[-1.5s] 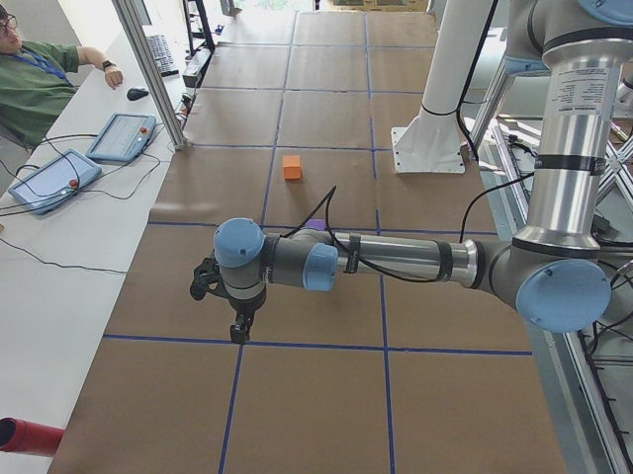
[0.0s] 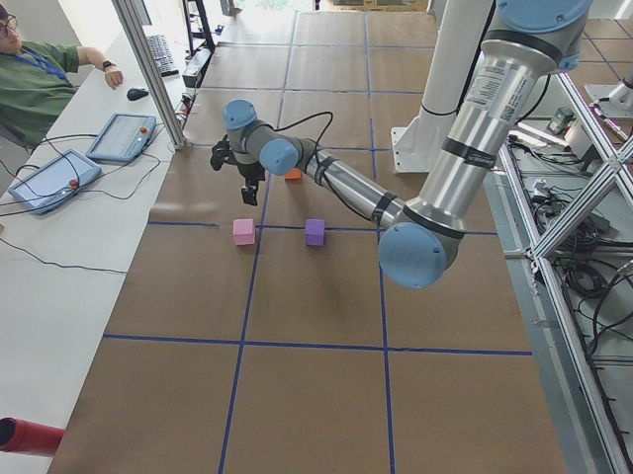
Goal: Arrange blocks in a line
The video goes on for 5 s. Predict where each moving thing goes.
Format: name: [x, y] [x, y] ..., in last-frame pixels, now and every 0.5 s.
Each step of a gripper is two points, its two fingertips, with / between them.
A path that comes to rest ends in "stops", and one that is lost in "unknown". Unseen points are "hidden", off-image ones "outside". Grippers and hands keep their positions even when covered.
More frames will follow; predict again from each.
orange block: [292, 167] [292, 167] [292, 167] [292, 167] [292, 167] [290, 171] [284, 189] [278, 207] [278, 221] [278, 231] hidden
black robot gripper: [251, 205]/[248, 199] [271, 181]/[269, 173] [285, 165]/[284, 157] [288, 168]/[287, 159] [291, 171]/[290, 161] [292, 178]/[291, 167] [286, 196]/[285, 185] [279, 215]/[278, 204] [277, 226]/[277, 217] [271, 243]/[272, 234] [253, 274]/[256, 265]

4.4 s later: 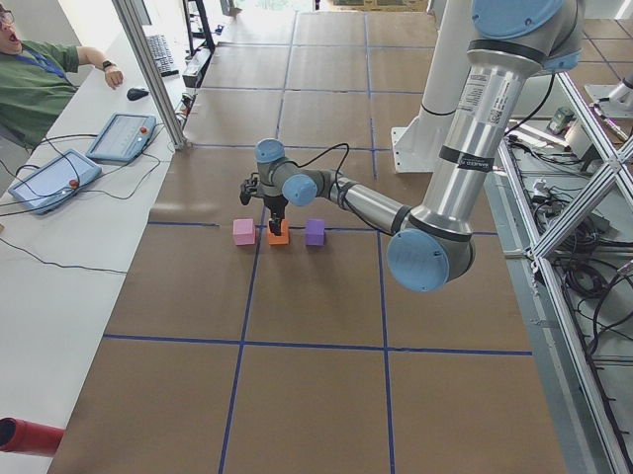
black robot gripper: [276, 235]/[276, 226] [258, 266]/[261, 257] [240, 297]/[245, 287] [239, 331]/[246, 322] [244, 363]/[251, 355] [246, 363]/[253, 355] [252, 368]/[259, 359] [258, 372]/[265, 363] stops

